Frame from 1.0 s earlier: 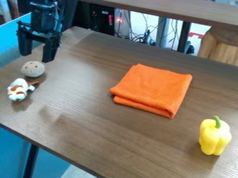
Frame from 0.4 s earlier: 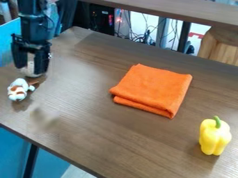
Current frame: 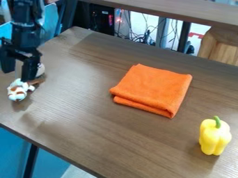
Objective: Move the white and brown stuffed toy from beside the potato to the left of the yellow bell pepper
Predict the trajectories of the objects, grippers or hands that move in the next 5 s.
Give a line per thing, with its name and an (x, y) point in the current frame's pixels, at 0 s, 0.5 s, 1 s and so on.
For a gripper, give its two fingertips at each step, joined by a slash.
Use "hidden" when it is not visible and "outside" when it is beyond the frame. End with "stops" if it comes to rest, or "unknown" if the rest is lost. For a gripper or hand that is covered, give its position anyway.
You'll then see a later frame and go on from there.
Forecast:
white and brown stuffed toy: (20, 90) (20, 90) (20, 90) (20, 90) (20, 91) (54, 92) (80, 99) (97, 115) (114, 132) (128, 145) (131, 145)
black robot gripper: (9, 71)/(27, 80) (5, 76)/(26, 86) (7, 82)/(30, 92) (10, 88)/(29, 96) (12, 93)/(28, 99) (47, 91)/(60, 100) (74, 96)/(86, 108) (90, 113)/(102, 126) (106, 130)/(118, 145) (116, 136)/(129, 153) (86, 100)/(106, 117)

